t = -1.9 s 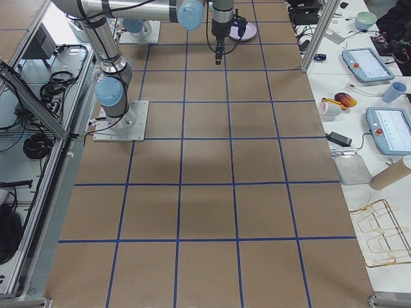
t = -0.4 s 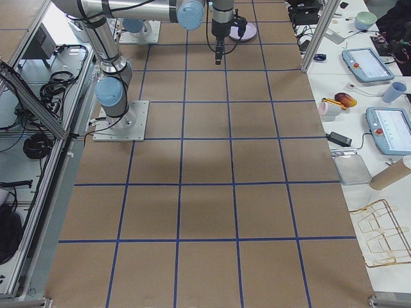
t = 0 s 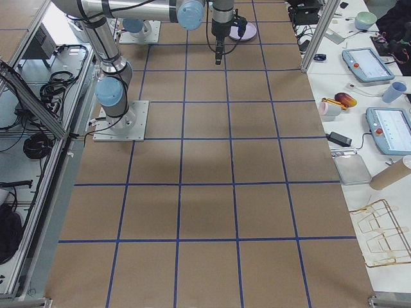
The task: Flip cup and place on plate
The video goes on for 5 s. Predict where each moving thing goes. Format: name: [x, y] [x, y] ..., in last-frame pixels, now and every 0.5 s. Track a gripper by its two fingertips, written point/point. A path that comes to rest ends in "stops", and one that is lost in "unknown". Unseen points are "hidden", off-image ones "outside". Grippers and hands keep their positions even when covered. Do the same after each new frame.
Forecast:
robot's left gripper: outside outside outside outside outside outside outside outside outside outside [209, 2]/[209, 1]

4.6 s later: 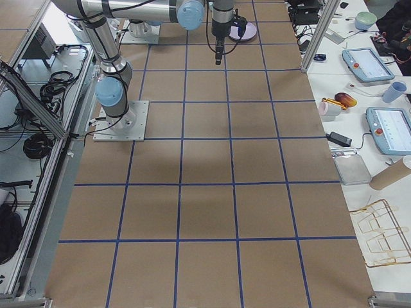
mint green cup: hidden hidden hidden hidden hidden hidden hidden [248, 8] [247, 15] [246, 20] [245, 22]
robot's left gripper: [210, 0]/outside [210, 2]/[209, 1] outside outside outside outside outside/[240, 0] [241, 11]/[240, 11] [239, 18]/[238, 19] [238, 22]/[238, 23] [237, 23]/[236, 25]

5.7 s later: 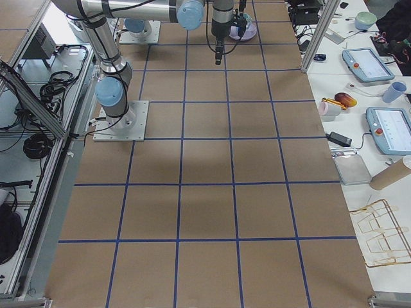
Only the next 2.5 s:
robot's left gripper: [238, 8]/[237, 15] outside/[237, 2] outside outside outside outside

